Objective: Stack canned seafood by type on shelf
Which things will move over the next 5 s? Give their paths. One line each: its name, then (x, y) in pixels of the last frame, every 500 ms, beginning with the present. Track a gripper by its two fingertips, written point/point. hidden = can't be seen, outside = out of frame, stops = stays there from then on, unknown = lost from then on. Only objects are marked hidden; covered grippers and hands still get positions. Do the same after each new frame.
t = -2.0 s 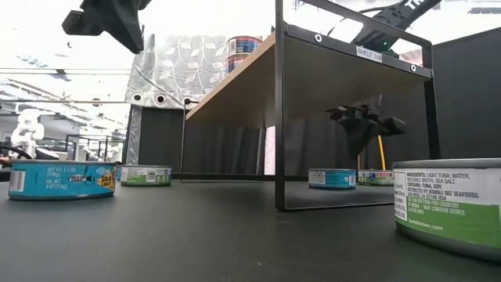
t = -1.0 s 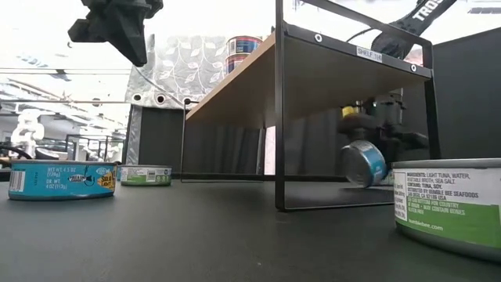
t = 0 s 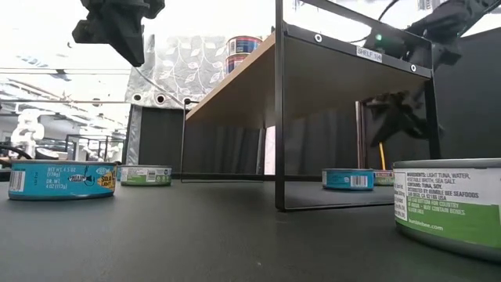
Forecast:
blue tuna can: (348, 179) (367, 173) (387, 167) (407, 161) (422, 163) (434, 164) (435, 162) (408, 112) (344, 31) (312, 20) hidden
left gripper: (137, 67)/(143, 63) (133, 66)/(139, 62) (129, 64)/(135, 61) (125, 63)/(132, 60) (129, 65)/(135, 61) (132, 67)/(139, 63) (137, 68)/(143, 64) (140, 68)/(146, 65) (141, 66)/(147, 63) stops
right gripper: (372, 146)/(378, 145) (384, 144)/(392, 144) (396, 143)/(405, 142) (409, 141)/(419, 141) (410, 138)/(429, 136) (412, 137)/(438, 135) (418, 146)/(441, 148) (399, 105)/(417, 107) (341, 28)/(355, 28) (307, 21)/(321, 20) (314, 28)/(324, 27)

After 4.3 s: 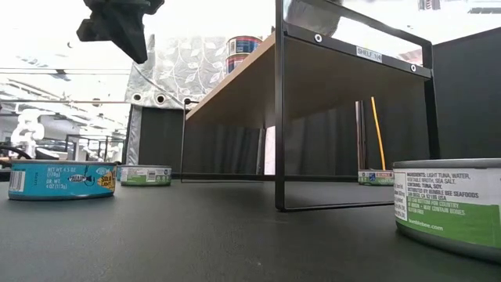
blue tuna can: (63, 180) (63, 180) (63, 180) (63, 180) (63, 180) (63, 180) (63, 180) (63, 180) (56, 176) (24, 153) (16, 149)
left gripper: (140, 63)/(146, 60) (139, 63)/(146, 60) (138, 63)/(145, 60) (138, 64)/(145, 61) (143, 65)/(149, 62) (141, 54)/(147, 51) (121, 28)/(126, 24) (77, 103)/(84, 100) (36, 144)/(44, 141) outside outside
right gripper: (305, 19)/(319, 17) (311, 25)/(323, 25) (318, 32)/(327, 32) (322, 39)/(329, 39) (314, 45)/(324, 45) (312, 42)/(323, 42) outside outside outside outside outside

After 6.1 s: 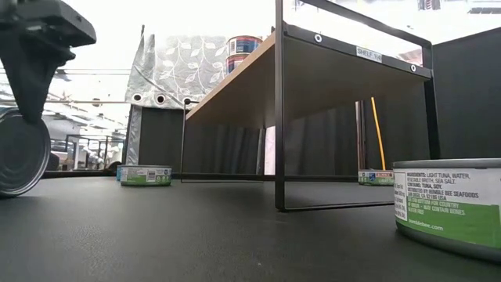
blue tuna can: (13, 152) hidden hidden hidden (280, 28) (280, 33) hidden hidden hidden hidden hidden
left gripper: (33, 123)/(20, 121) outside outside outside (283, 33)/(274, 27) (281, 36)/(273, 31) (279, 34)/(272, 31) outside outside outside outside
right gripper: outside outside outside outside outside outside outside outside (395, 153)/(401, 155) (388, 168)/(397, 170) (396, 165)/(406, 167)

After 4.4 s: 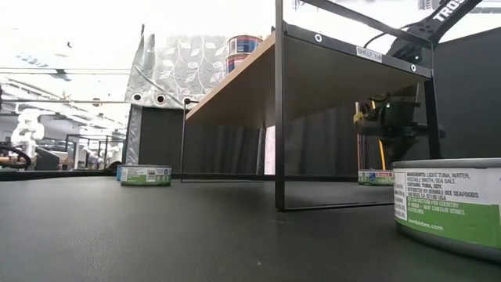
green and white tuna can: (377, 178) (382, 173) (387, 168) (389, 166) (389, 166) (389, 130) (389, 84) (389, 56) hidden (343, 13) (342, 26)
right gripper: (387, 168)/(395, 170) (395, 165)/(404, 168) (403, 163)/(413, 165) (399, 155)/(409, 157) (386, 145)/(397, 145) (382, 112)/(394, 112) (381, 73)/(393, 74) (380, 50)/(393, 51) outside (335, 3)/(356, 6) outside

